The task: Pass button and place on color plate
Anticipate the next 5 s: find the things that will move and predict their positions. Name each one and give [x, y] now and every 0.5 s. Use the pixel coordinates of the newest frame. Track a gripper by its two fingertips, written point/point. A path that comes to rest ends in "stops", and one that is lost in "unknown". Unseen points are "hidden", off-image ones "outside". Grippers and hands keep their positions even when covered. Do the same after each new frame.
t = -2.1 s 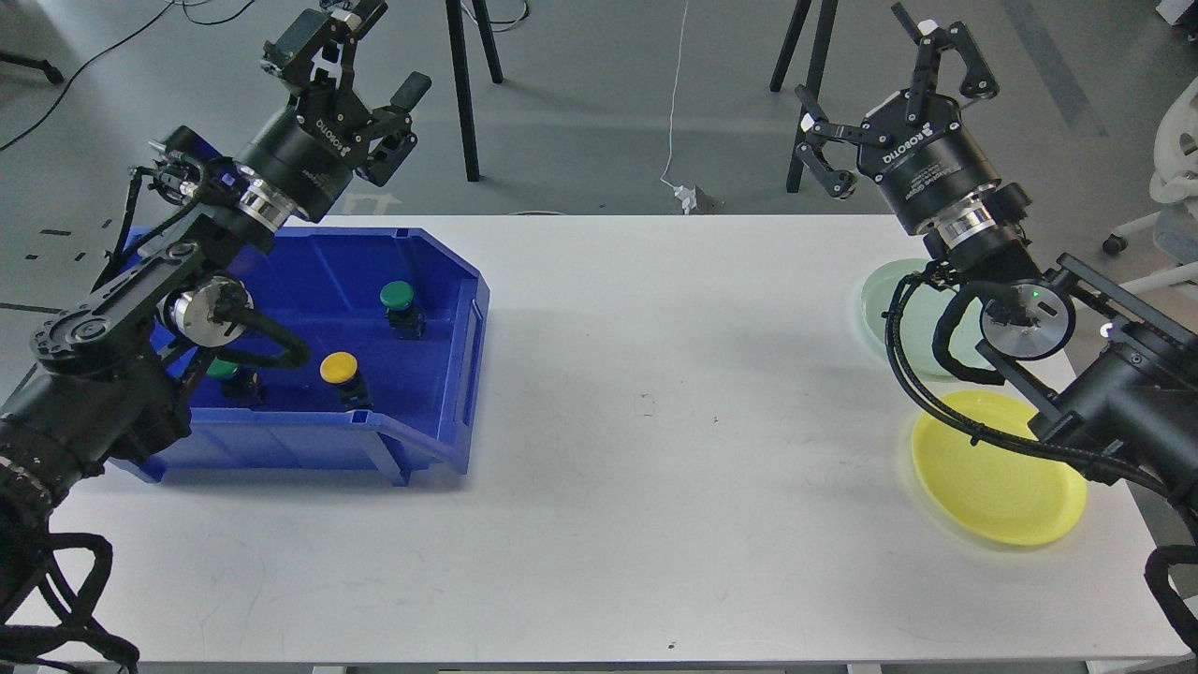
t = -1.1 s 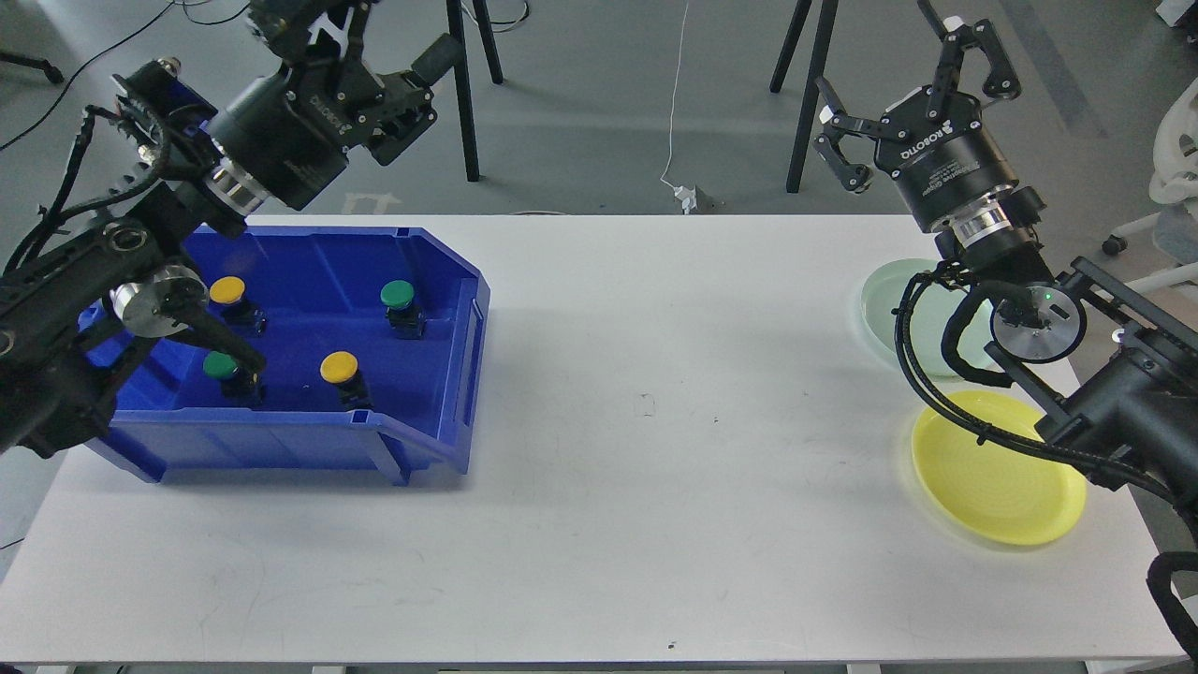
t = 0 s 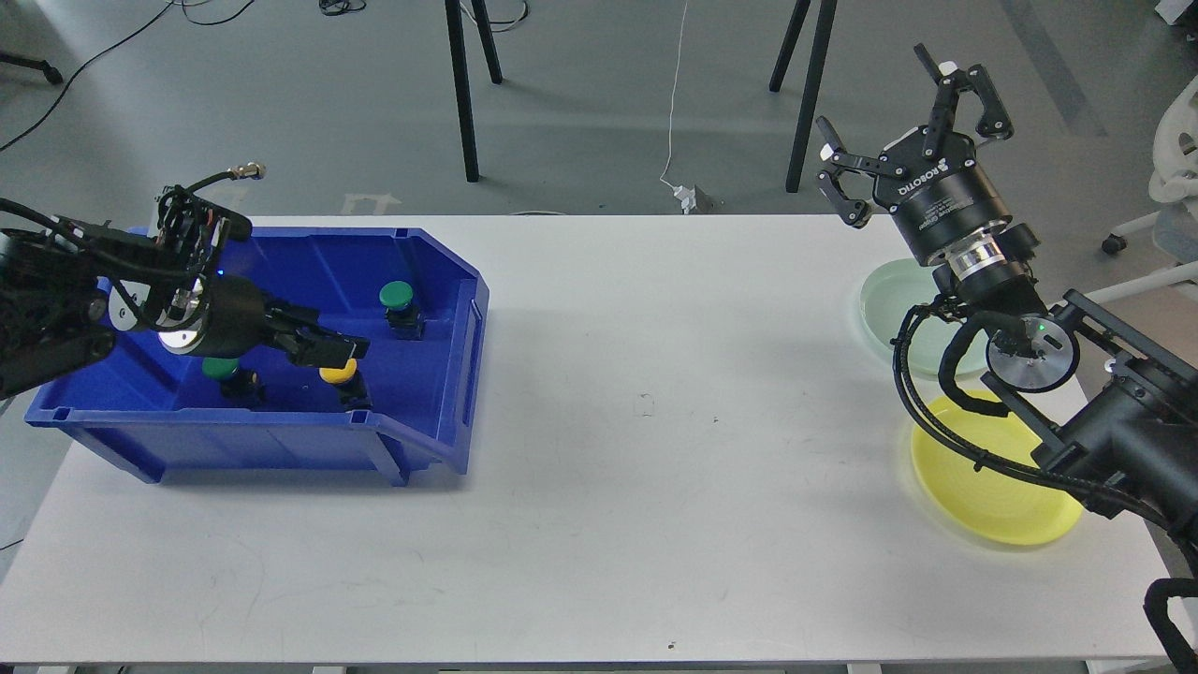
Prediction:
yellow push button: [346, 380] [346, 380] [348, 380] [350, 380] [350, 374] [363, 329] [487, 127] [738, 154] [743, 176] [749, 194] [751, 200]
robot's left gripper: [355, 346]/[307, 323] [375, 367]/[328, 344] [367, 372]/[319, 350] [358, 376]/[317, 358] [349, 371]/[334, 364] [346, 328]/[342, 327] [472, 76]/[469, 80] [702, 151]/[701, 158] [710, 176]/[710, 183] [713, 183]/[711, 190] [715, 189]/[714, 196]
robot's right gripper: [916, 50]/[826, 114] [916, 60]/[827, 123] [916, 65]/[828, 128] [919, 71]/[831, 133] [919, 73]/[831, 135] [927, 71]/[838, 132] [1018, 7]/[914, 66] [1008, 12]/[911, 92] [881, 138]/[814, 214] [823, 183]/[760, 266] [813, 165]/[755, 256]

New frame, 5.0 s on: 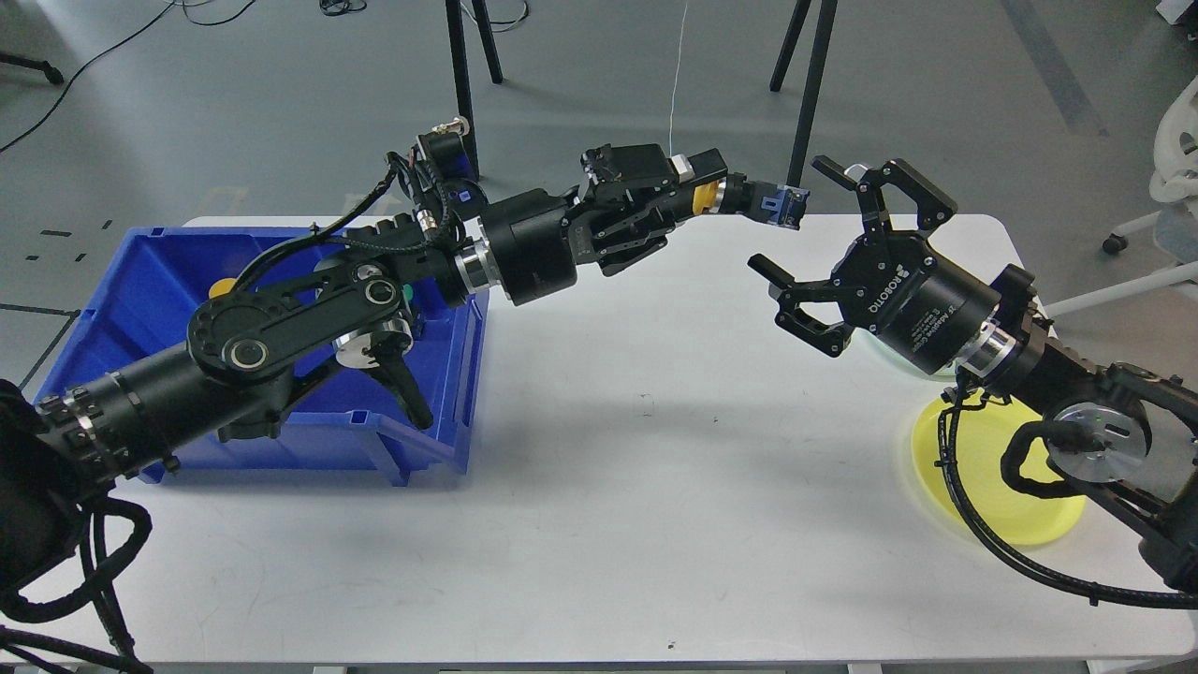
yellow push button: [751, 200] [752, 206] [748, 206] [745, 210] [745, 212] [745, 212] [745, 212] [745, 212] [745, 209] [746, 206] [788, 209]
robot's left gripper: [715, 189]/[714, 196] [717, 192]/[716, 199] [716, 191]/[715, 198] [716, 191]/[715, 197] [716, 189]/[714, 195] [715, 190]/[714, 196] [715, 190]/[714, 196] [715, 188]/[714, 195] [715, 189]/[713, 195] [715, 178]/[711, 201] [701, 152]/[696, 212]
robot's right gripper: [812, 166]/[755, 257] [787, 165]/[743, 242] [759, 190]/[741, 224] [755, 187]/[735, 224] [759, 189]/[734, 237] [766, 185]/[735, 241] [770, 190]/[733, 257] [767, 188]/[728, 255] [760, 190]/[741, 219] [749, 199]/[749, 200] [757, 203]/[757, 204]

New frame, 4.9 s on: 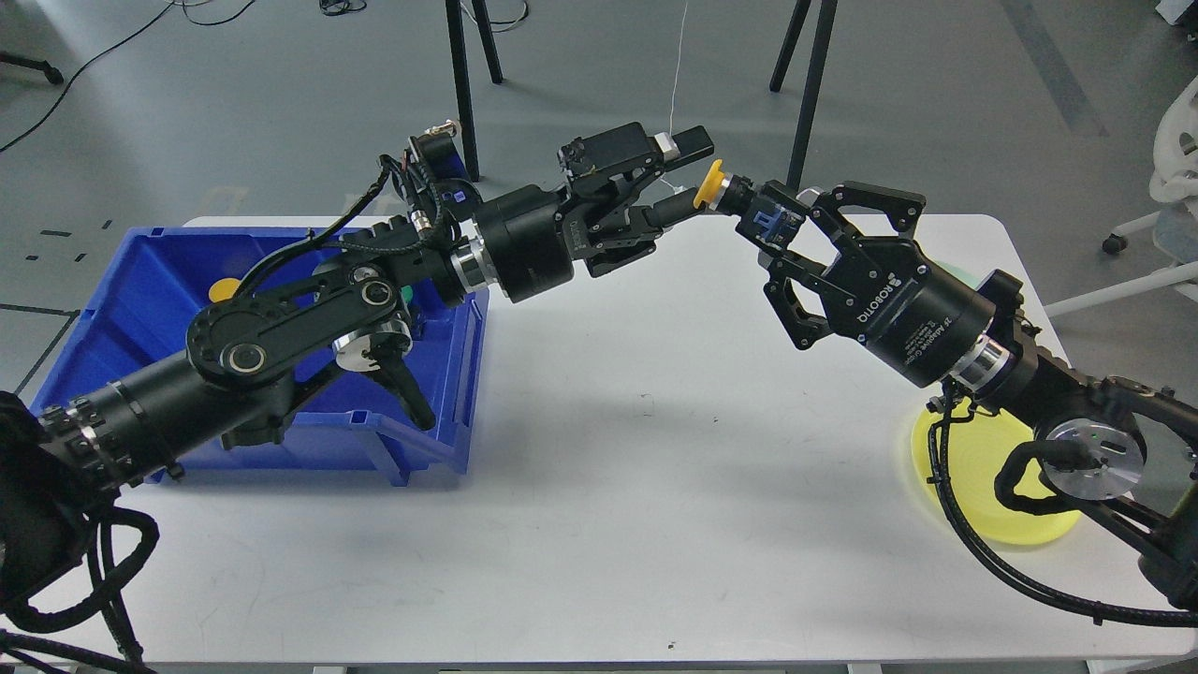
yellow push button: [751, 206] [961, 223] [1029, 359] [1032, 387] [1014, 422] [1021, 455] [1034, 465] [1035, 466] hidden hidden hidden
robot's left gripper: [702, 153]/[697, 213] [700, 151]/[695, 211] [699, 151]/[695, 211] [699, 151]/[695, 211] [699, 150]/[694, 211] [699, 150]/[695, 210] [634, 83]/[634, 145] [399, 142]/[384, 179] [267, 290]/[217, 290] [257, 331]/[203, 329] [249, 350]/[193, 349]
robot's right gripper: [755, 203]/[754, 203] [965, 223]/[964, 224] [1031, 362]/[1030, 362] [1063, 395]/[1062, 395] [1026, 430]/[1008, 440] [1050, 426]/[985, 458] [1041, 294]/[945, 333] [999, 129]/[896, 180] [994, 153]/[894, 202] [998, 165]/[898, 212] [996, 168]/[896, 216]

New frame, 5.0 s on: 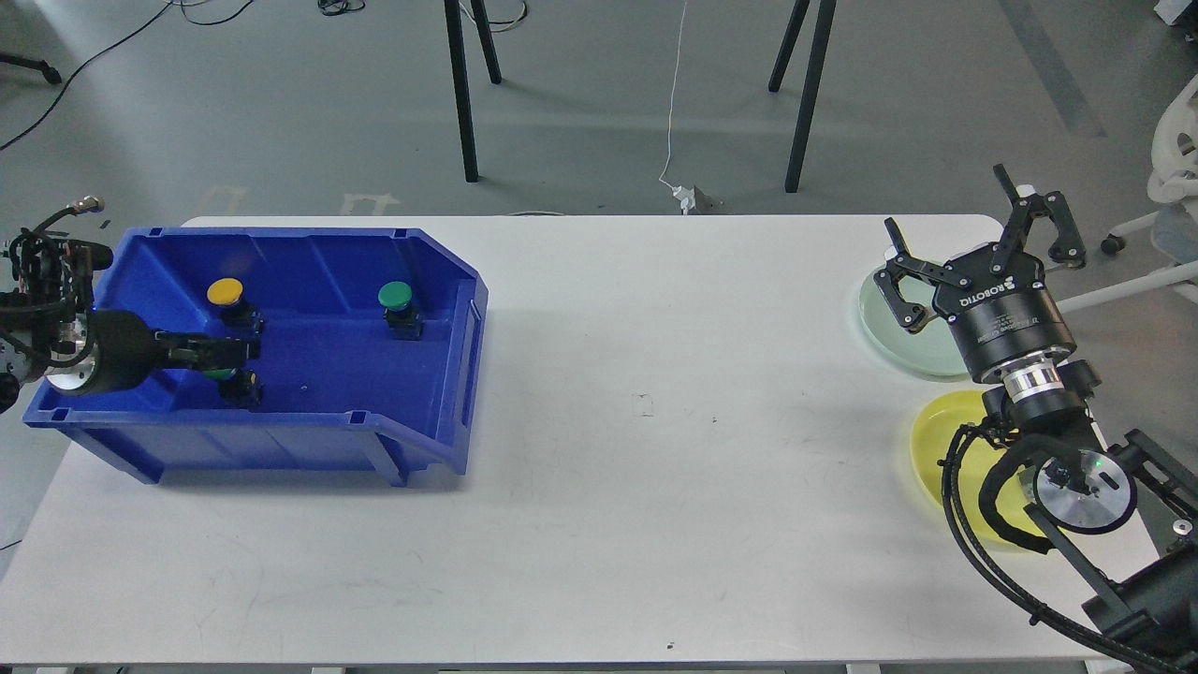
green push button: [232, 376] [232, 376] [232, 376] [234, 374] [237, 371] [238, 357] [327, 183] [581, 159] [665, 183] stops
robot's left gripper: [248, 350]/[193, 349] [249, 362]/[197, 361] [246, 368]/[195, 367] [241, 368]/[197, 367] [240, 367]/[217, 367] [238, 353]/[220, 353] [299, 195]/[284, 199] [580, 129]/[578, 150] [639, 169]/[638, 188] stops
robot's right gripper: [996, 168]/[896, 216] [995, 169]/[895, 216] [996, 171]/[896, 218] [997, 172]/[897, 219] [996, 173]/[896, 220] [1002, 176]/[902, 222] [1021, 163]/[917, 209] [1026, 131]/[925, 194] [834, 182]/[776, 256] [740, 172]/[686, 246] [717, 152]/[669, 220]

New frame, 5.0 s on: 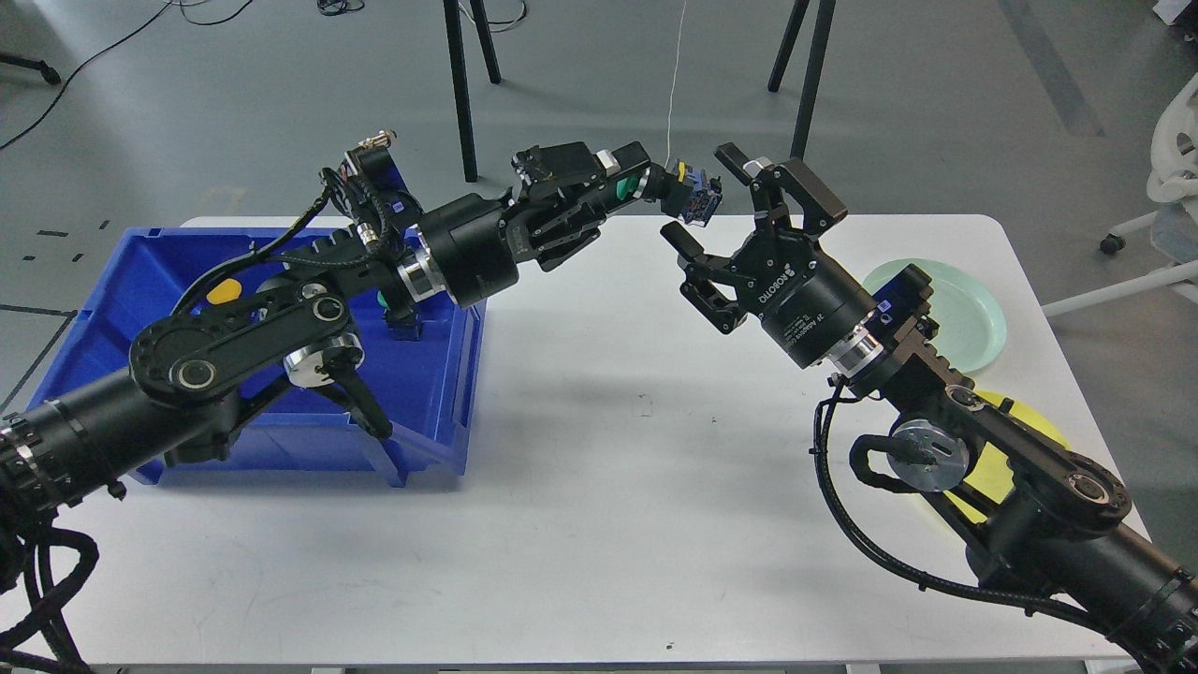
green push button: [668, 189] [665, 191] [666, 180] [668, 183] [774, 207] [914, 232] [1001, 257] [968, 297] [954, 309] [955, 309] hidden
robot's left gripper: [640, 172]/[638, 192] [635, 173]/[633, 193] [634, 166]/[632, 198] [636, 163]/[632, 215] [633, 159]/[631, 214] [630, 161]/[627, 216] [630, 161]/[628, 216] [629, 161]/[627, 216] [629, 161]/[627, 216] [628, 160]/[626, 216] [382, 19]/[429, 92]
robot's right gripper: [716, 152]/[669, 219] [703, 156]/[673, 198] [694, 158]/[682, 174] [693, 166]/[684, 178] [719, 190]/[711, 201] [963, 190]/[951, 196] [1026, 255]/[1017, 261] [984, 299]/[978, 306] [986, 297]/[957, 332] [989, 275]/[942, 328] [916, 43]/[833, 112]

